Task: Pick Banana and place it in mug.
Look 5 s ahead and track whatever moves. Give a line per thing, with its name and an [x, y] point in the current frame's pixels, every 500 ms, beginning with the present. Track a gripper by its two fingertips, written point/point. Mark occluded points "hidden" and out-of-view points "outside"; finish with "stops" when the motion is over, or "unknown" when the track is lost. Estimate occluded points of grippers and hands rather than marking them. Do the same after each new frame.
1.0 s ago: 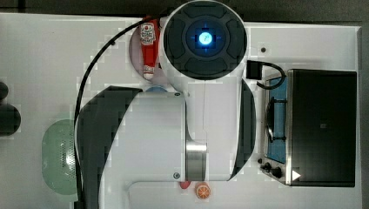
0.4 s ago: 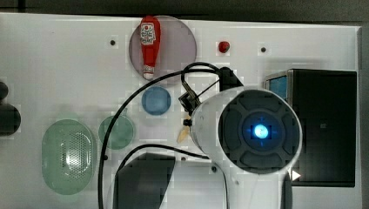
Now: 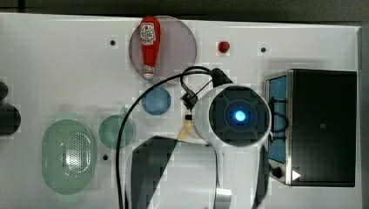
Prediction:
peeled yellow banana: [190, 128] [190, 128] hidden hidden hidden hidden hidden hidden [112, 136] [110, 139] [116, 135]
gripper: [217, 130]/[193, 106] [215, 125]/[190, 114] [208, 127]/[183, 123] [207, 129]/[184, 126] [198, 127]/[187, 126] [203, 115]/[191, 114] [192, 106]/[175, 104] [140, 117]/[123, 113] [107, 133]/[91, 129] [107, 137]/[96, 133] [117, 134]/[93, 124]

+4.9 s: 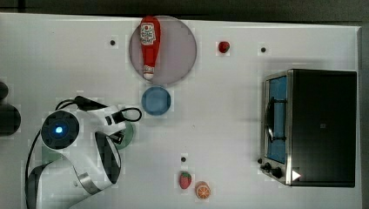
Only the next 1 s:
gripper: [116, 135]/[96, 127] [122, 132]/[97, 120] [159, 113]/[129, 89]

